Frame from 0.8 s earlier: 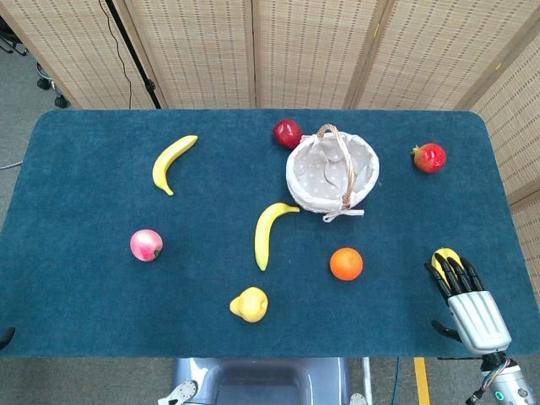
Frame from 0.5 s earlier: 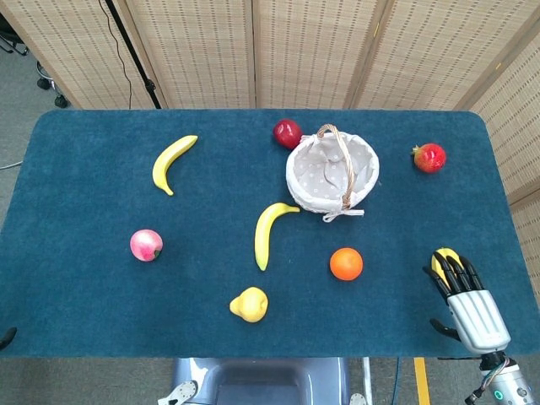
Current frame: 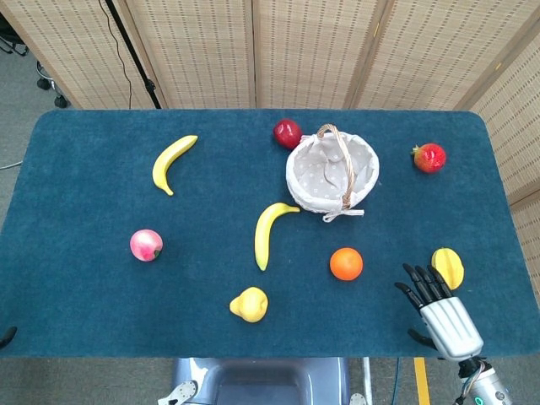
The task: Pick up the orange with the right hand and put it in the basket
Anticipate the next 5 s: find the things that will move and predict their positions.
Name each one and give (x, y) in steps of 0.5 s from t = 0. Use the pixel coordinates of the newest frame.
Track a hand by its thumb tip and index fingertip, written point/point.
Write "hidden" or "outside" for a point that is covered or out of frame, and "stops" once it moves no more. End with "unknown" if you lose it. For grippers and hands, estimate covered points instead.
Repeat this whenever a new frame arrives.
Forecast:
orange: (346, 264) (346, 264) (346, 264) (345, 262) (348, 265) (358, 269) (361, 269) (348, 283) (333, 281) (313, 260) (301, 239)
left robot hand: (15, 328)/(0, 269) (16, 327)/(0, 268) (15, 327)/(0, 267) (15, 326)/(0, 267) (16, 326)/(0, 266) (18, 326)/(0, 265) (19, 325)/(0, 265) (19, 324)/(0, 264) (19, 323)/(0, 264) (23, 323)/(5, 263) (26, 324)/(11, 263)
right robot hand: (409, 331)/(396, 284) (387, 331)/(368, 276) (371, 318)/(350, 264) (360, 305)/(342, 250) (355, 294)/(341, 247) (361, 287)/(351, 251) (364, 288)/(354, 251) (353, 302)/(339, 263) (339, 301)/(322, 261) (320, 280)/(304, 241) (307, 259)/(291, 221)

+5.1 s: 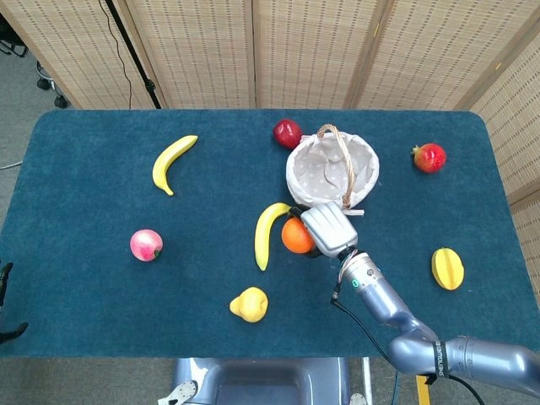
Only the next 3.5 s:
orange: (299, 235) (298, 211) (296, 191) (296, 179) (301, 170) (325, 176) (317, 183) (310, 179)
left robot hand: (27, 324)/(12, 263) (29, 324)/(14, 264) (30, 324)/(16, 264) (33, 325)/(19, 265) (36, 326)/(24, 266) (38, 327)/(27, 267) (30, 324)/(16, 263) (25, 321)/(8, 261)
right robot hand: (305, 255)/(289, 217) (304, 230)/(289, 192) (303, 210)/(288, 172) (302, 199)/(289, 159) (306, 192)/(292, 148) (312, 192)/(294, 138) (322, 234)/(302, 192) (379, 268)/(368, 234)

